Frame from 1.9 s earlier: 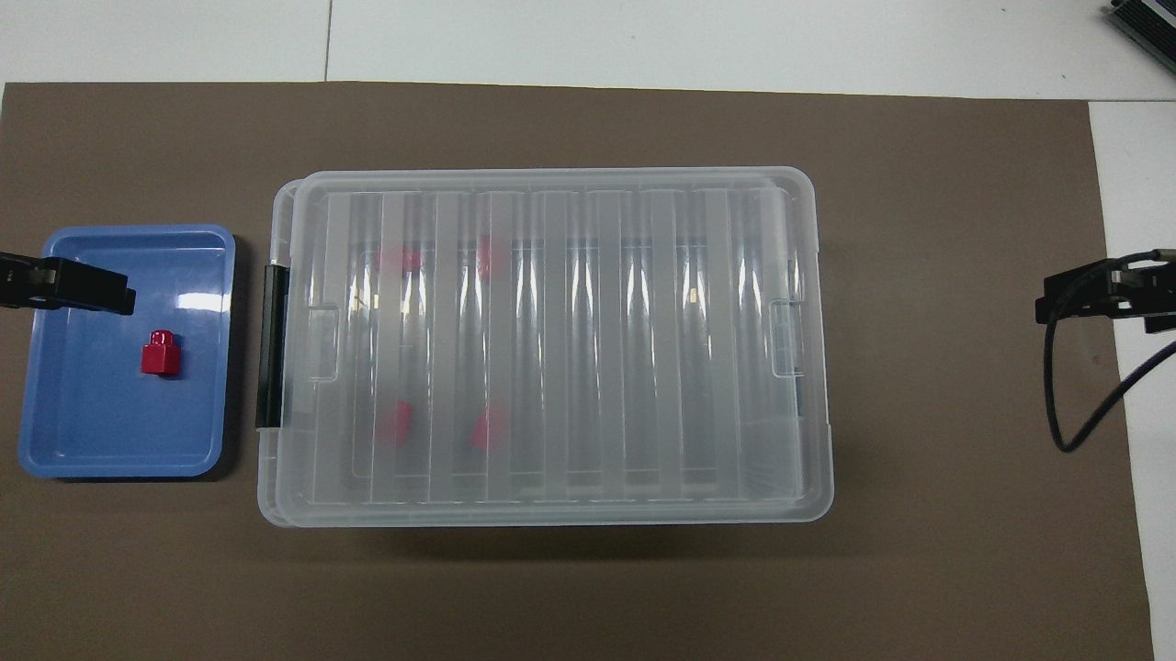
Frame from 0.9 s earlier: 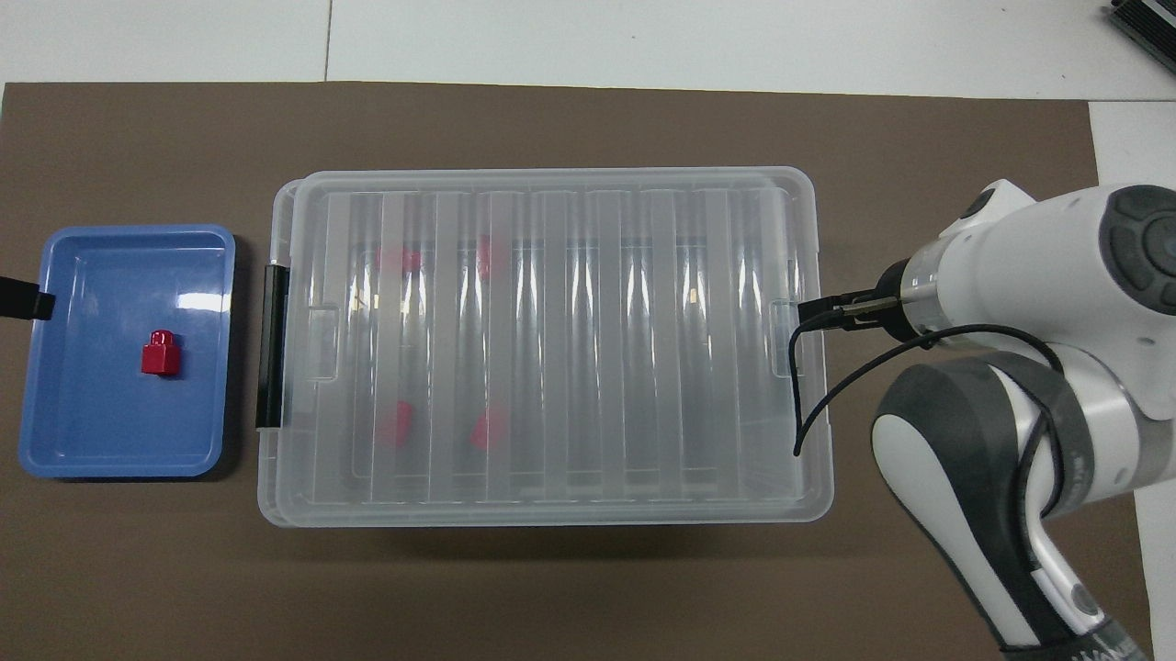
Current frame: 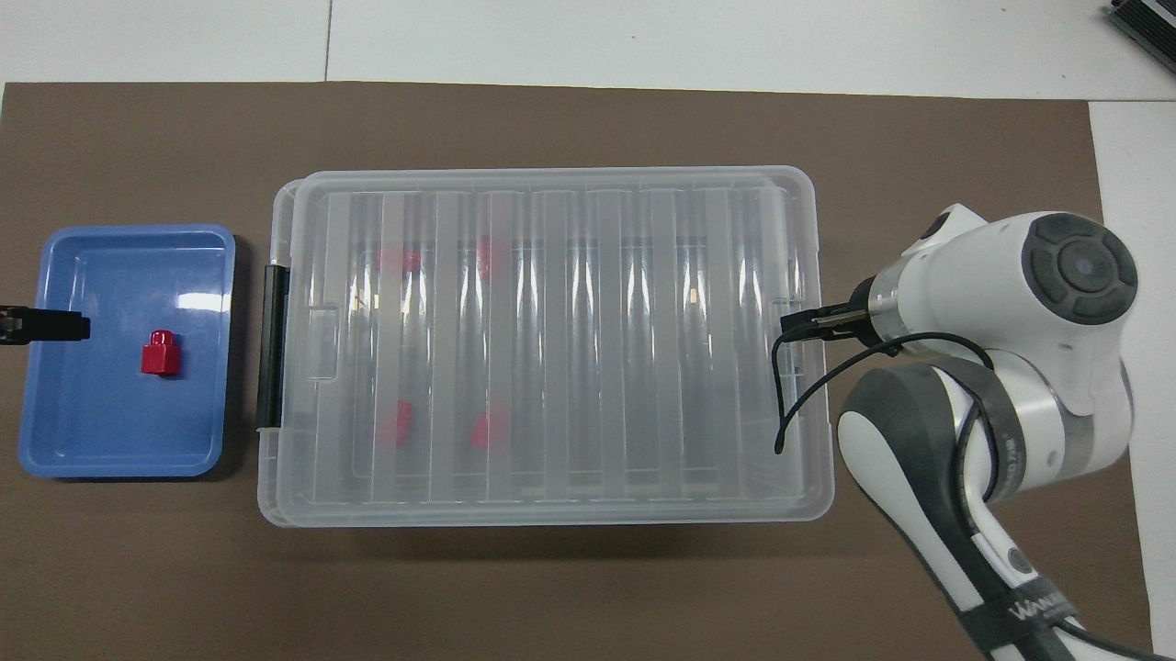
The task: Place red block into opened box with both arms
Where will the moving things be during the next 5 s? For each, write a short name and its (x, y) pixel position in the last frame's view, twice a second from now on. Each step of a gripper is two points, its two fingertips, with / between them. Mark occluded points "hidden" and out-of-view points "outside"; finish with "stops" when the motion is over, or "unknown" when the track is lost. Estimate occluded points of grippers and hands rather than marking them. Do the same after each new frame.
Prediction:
clear plastic lid: (557, 345) (573, 345) (601, 344) (628, 343) (656, 342) (678, 343) (689, 343) (700, 343) (717, 345) stops
red block: (162, 354) (162, 354) (162, 354) (162, 354) (162, 354) (162, 354) (162, 354) (163, 354) (159, 348) (103, 315) (207, 311)
robot's left gripper: (76, 326)/outside (124, 356)/(46, 368) (148, 345)/(77, 365) (175, 350)/(106, 358) (169, 373)/(101, 372) (183, 368)/(116, 374) (187, 355)/(119, 359) (182, 354)/(141, 357) (171, 351)/(146, 352) (110, 316)/(82, 317) (250, 295)/(220, 303)
robot's right gripper: (872, 321)/(798, 329) (890, 317)/(816, 324) (923, 313)/(848, 318) (948, 315)/(872, 317) (977, 315)/(900, 316) (998, 317)/(920, 320) (1013, 319)/(934, 324) (1025, 320)/(946, 326) (1043, 321)/(962, 328) (1049, 322)/(968, 329) (1081, 302)/(993, 308)

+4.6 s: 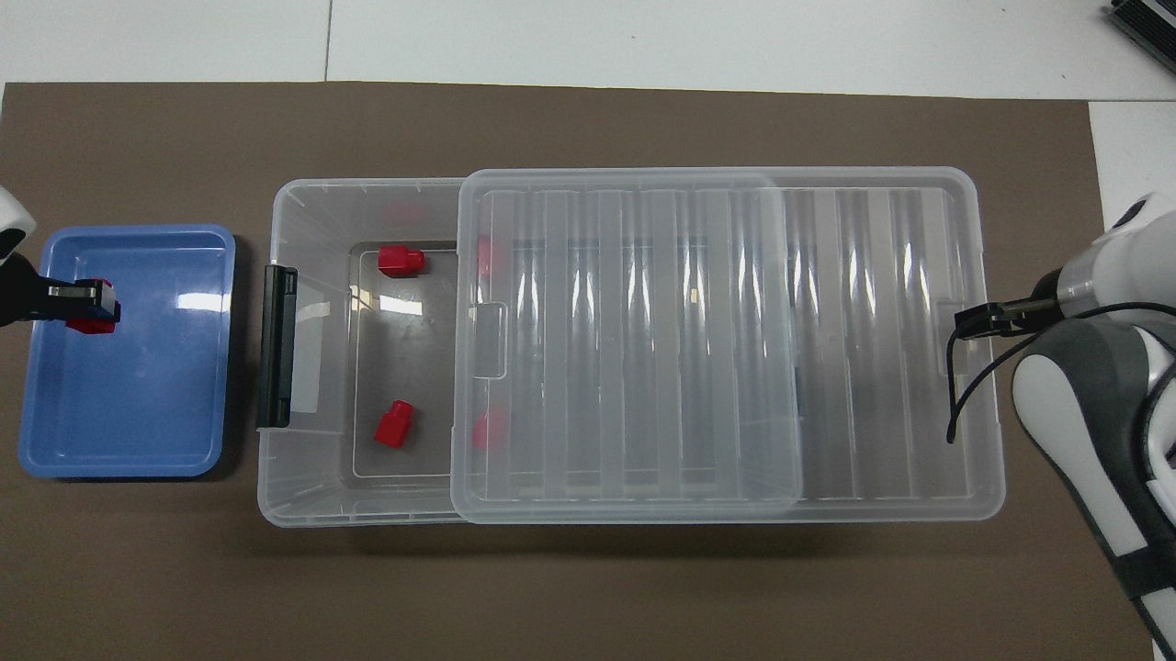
red block: (92, 308) (233, 312) (336, 319) (381, 326) (395, 327) (397, 328) (397, 331) (402, 343) (415, 354) stops
robot's left gripper: (110, 310)/(81, 312) (282, 298)/(252, 307) (334, 307)/(306, 319) (398, 324)/(374, 336) (407, 321)/(384, 332) (409, 323)/(387, 332) (404, 328)/(380, 334) (411, 343)/(387, 347) (424, 352)/(402, 359) (427, 352)/(398, 361) (441, 347)/(380, 366)
robot's right gripper: (1051, 322)/(970, 329) (1093, 299)/(1004, 304) outside/(1079, 333) stops

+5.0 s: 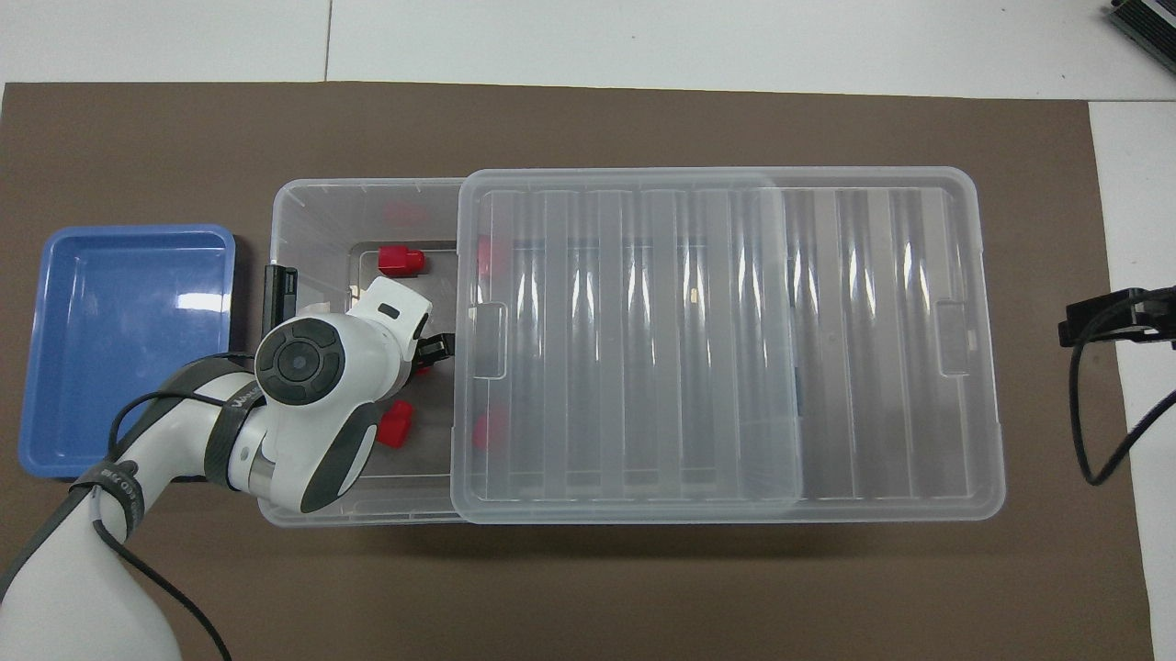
robot's left gripper: (441, 347)/(380, 366) (440, 337)/(378, 357) (424, 328)/(361, 350) (403, 319)/(346, 355) (400, 318)/(346, 361) (380, 311)/(325, 362) (232, 290)/(161, 344) (118, 334)/(21, 346) (131, 353)/(35, 345) (155, 338)/(57, 331) (187, 339)/(92, 330)
robot's right gripper: (1174, 336)/(1071, 334) (1174, 336)/(1071, 334) (1174, 336)/(1071, 334) (1174, 336)/(1071, 334) (1174, 337)/(1070, 334) (1174, 337)/(1070, 335) outside/(1072, 333) (1164, 316)/(1125, 317) (1095, 303)/(1094, 303) (1040, 299)/(1039, 299) (992, 292)/(991, 293)

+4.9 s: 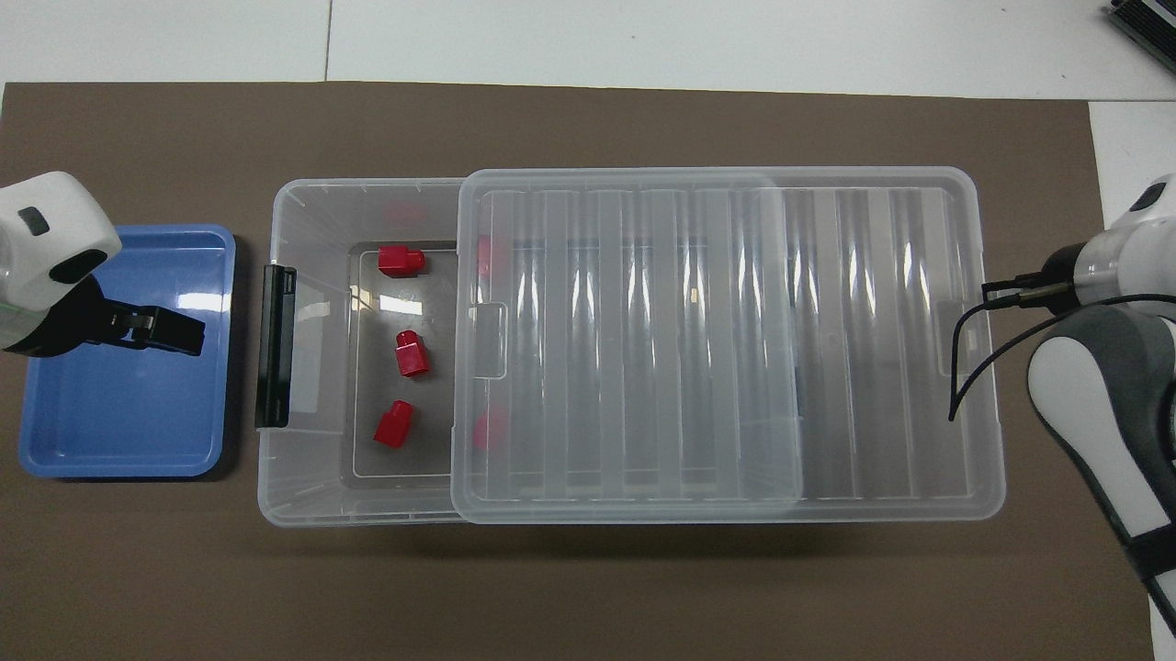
clear plastic lid: (722, 345) (675, 345) (633, 345) (595, 345) (572, 345) (564, 345) stops
robot's left gripper: (191, 341)/(97, 332) (160, 324)/(58, 315) (155, 344)/(52, 334) (147, 347)/(43, 338) stops
robot's right gripper: (995, 294)/(995, 294) (941, 289)/(941, 289) (897, 291)/(896, 291) (861, 296)/(861, 296) (838, 300)/(837, 300) (831, 300)/(830, 300) (828, 301)/(827, 301) (822, 302)/(822, 302) (820, 303)/(819, 303) (883, 297)/(882, 297) (1028, 318)/(1010, 317)

